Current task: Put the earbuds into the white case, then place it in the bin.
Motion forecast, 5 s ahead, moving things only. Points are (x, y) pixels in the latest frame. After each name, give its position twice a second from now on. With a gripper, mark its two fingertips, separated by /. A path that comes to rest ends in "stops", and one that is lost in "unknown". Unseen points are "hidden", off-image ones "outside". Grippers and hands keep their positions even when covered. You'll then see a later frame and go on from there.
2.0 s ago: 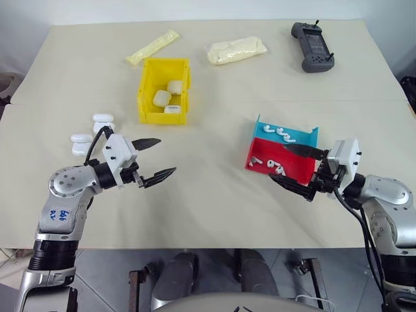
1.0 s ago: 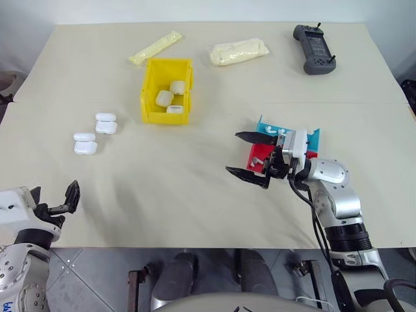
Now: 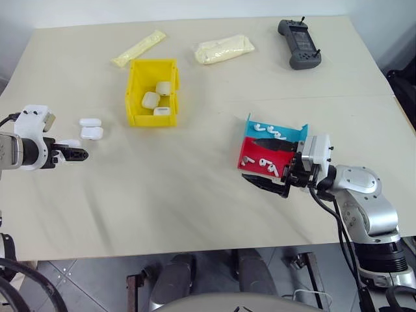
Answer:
white earbud charging case: (70, 150) (72, 150) (73, 149) (74, 148) (76, 147) (76, 147) (76, 147) (74, 149) (112, 131) (182, 140) (233, 170)
red and blue tray: (273, 149) (274, 149) (274, 149) (276, 150) (276, 150) (276, 150) (276, 150) (274, 149) (277, 150) (281, 151) (280, 151)
left gripper: (81, 155)/(88, 155) (81, 155)/(90, 157) (72, 161)/(79, 162) (72, 167)/(79, 166) (77, 153)/(88, 154) (79, 151)/(94, 154) (80, 146)/(96, 150) (79, 150)/(91, 155) (110, 134)/(129, 139) (176, 136)/(196, 153) (231, 157)/(241, 187)
right gripper: (252, 141)/(241, 174) (255, 138)/(242, 172) (254, 137)/(240, 170) (251, 138)/(239, 171) (249, 140)/(237, 173) (249, 140)/(237, 172) (247, 139)/(235, 172) (247, 139)/(234, 171) (253, 141)/(241, 172) (286, 146)/(270, 177) (346, 162)/(322, 189)

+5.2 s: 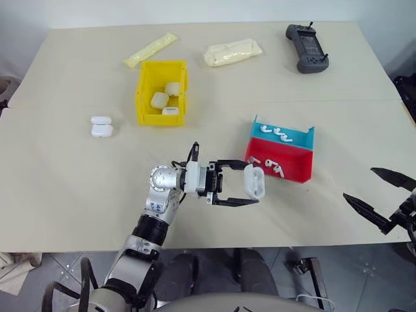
white earbud charging case: (254, 182) (245, 180) (238, 175) (240, 173) (241, 172) (240, 172) (239, 172) (234, 175) (221, 176) (225, 171) (235, 166)
white earbud: (278, 170) (280, 171) (282, 172) (281, 171) (281, 171) hidden hidden hidden (285, 166) (268, 157) (246, 145)
left gripper: (252, 165)/(259, 201) (243, 163)/(250, 198) (236, 161)/(244, 193) (237, 159)/(246, 192) (238, 159)/(247, 190) (238, 158)/(247, 190) (237, 158)/(246, 190) (232, 161)/(241, 193) (219, 162)/(227, 194) (223, 158)/(232, 191) (232, 153)/(242, 187)
right gripper: (370, 168)/(343, 194) (323, 160)/(305, 186) (275, 155)/(268, 178) (277, 158)/(270, 176) (280, 161)/(273, 174) (280, 165)/(275, 171) (280, 166)/(276, 171) (284, 168)/(281, 173) (284, 165)/(281, 170) (267, 152)/(262, 160) (246, 137)/(239, 148)

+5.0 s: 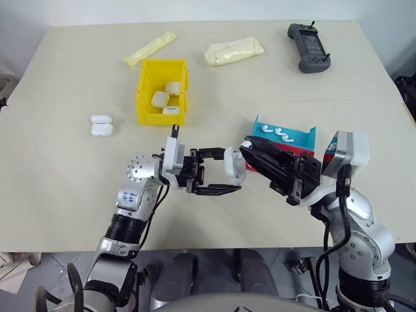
white earbud charging case: (235, 166) (235, 166) (236, 166) (237, 166) (237, 165) (236, 164) (236, 163) (236, 162) (234, 163) (229, 161) (220, 161)
white earbud: (246, 145) (244, 148) (239, 149) (242, 150) (242, 148) (242, 146) (242, 145) (240, 144) (235, 138) (232, 118) (231, 118)
left gripper: (232, 153)/(242, 187) (232, 153)/(242, 187) (233, 153)/(242, 188) (235, 153)/(244, 187) (234, 152)/(244, 186) (233, 151)/(243, 185) (233, 150)/(243, 184) (232, 149)/(243, 183) (231, 150)/(241, 184) (226, 149)/(236, 182) (217, 150)/(228, 181)
right gripper: (246, 137)/(239, 148) (244, 141)/(237, 151) (241, 142)/(234, 152) (244, 143)/(237, 152) (244, 141)/(237, 151) (243, 139)/(237, 150) (243, 137)/(237, 148) (243, 136)/(237, 146) (252, 139)/(245, 150) (299, 150)/(287, 165) (352, 166)/(328, 190)

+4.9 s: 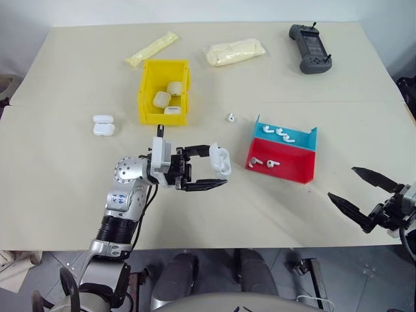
white earbud charging case: (220, 161) (226, 162) (232, 163) stops
white earbud: (272, 164) (273, 164) (274, 164) (273, 164) (273, 165) (272, 165) (272, 166) (261, 152) (249, 139) (240, 143) (236, 149)
left gripper: (217, 150)/(228, 181) (223, 150)/(234, 182) (229, 152)/(240, 183) (228, 152)/(239, 183) (228, 152)/(239, 182) (227, 150)/(239, 181) (227, 151)/(239, 181) (227, 151)/(238, 183) stops
right gripper: (352, 168)/(328, 193) (316, 157)/(299, 183) (278, 151)/(269, 175) (276, 158)/(270, 170) (277, 160)/(271, 169) (276, 163)/(273, 171) (276, 163)/(273, 170) (263, 147)/(258, 156) (250, 132)/(243, 142) (240, 136)/(233, 146) (236, 141)/(230, 151)

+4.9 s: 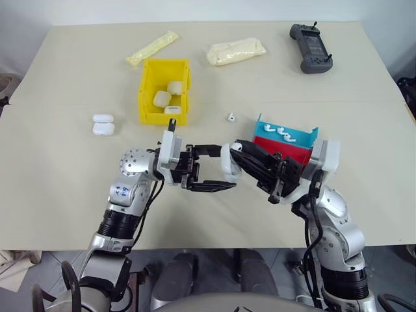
white earbud charging case: (231, 163) (232, 165) (230, 163) (229, 161) (229, 159) (233, 156) stops
white earbud: (236, 148) (237, 156) (234, 155) (232, 154) (231, 151) (236, 148) stops
left gripper: (228, 151)/(237, 185) (229, 152)/(237, 187) (228, 151)/(237, 183) (226, 150)/(237, 181) (226, 148)/(237, 178) (229, 145)/(243, 175) stops
right gripper: (236, 140)/(229, 150) (237, 143)/(231, 157) (287, 142)/(271, 164) (349, 142)/(323, 167) (333, 112)/(314, 140) (296, 114)/(285, 138) (291, 126)/(285, 144) (288, 130)/(285, 142) (285, 133)/(283, 144) (282, 135)/(281, 142) (289, 118)/(287, 125)

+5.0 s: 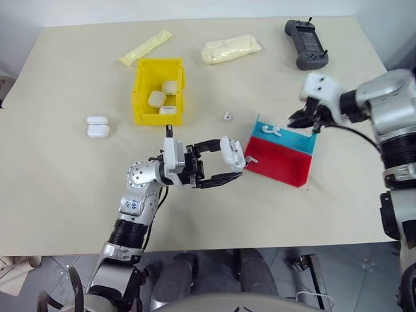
white earbud charging case: (233, 154) (235, 154) (238, 154) (239, 153) (239, 152) (236, 151) (224, 162) (232, 166) (234, 166) (179, 123) (157, 64)
white earbud: (235, 146) (237, 147) (240, 146) (242, 145) (241, 144) (238, 143) (228, 156) hidden hidden hidden hidden
white earbud: hidden hidden (269, 134) (246, 151) (244, 153) (241, 155) (229, 168) hidden hidden hidden hidden
left gripper: (229, 144)/(243, 173) (231, 144)/(244, 174) (234, 144)/(246, 173) (236, 142)/(248, 172) (235, 142)/(247, 171) (233, 141)/(244, 170) (222, 150)/(225, 177) (233, 154)/(234, 181) (234, 154)/(235, 181) (173, 118)/(189, 135) (150, 66)/(171, 70)
right gripper: (289, 118)/(287, 125) (285, 117)/(282, 124) (271, 127)/(268, 133) (247, 144)/(243, 150) (246, 147)/(242, 151) (247, 148)/(243, 157) (262, 164)/(261, 168) (224, 164)/(222, 167) (250, 164)/(250, 168) (301, 143)/(280, 170) (297, 140)/(274, 167)

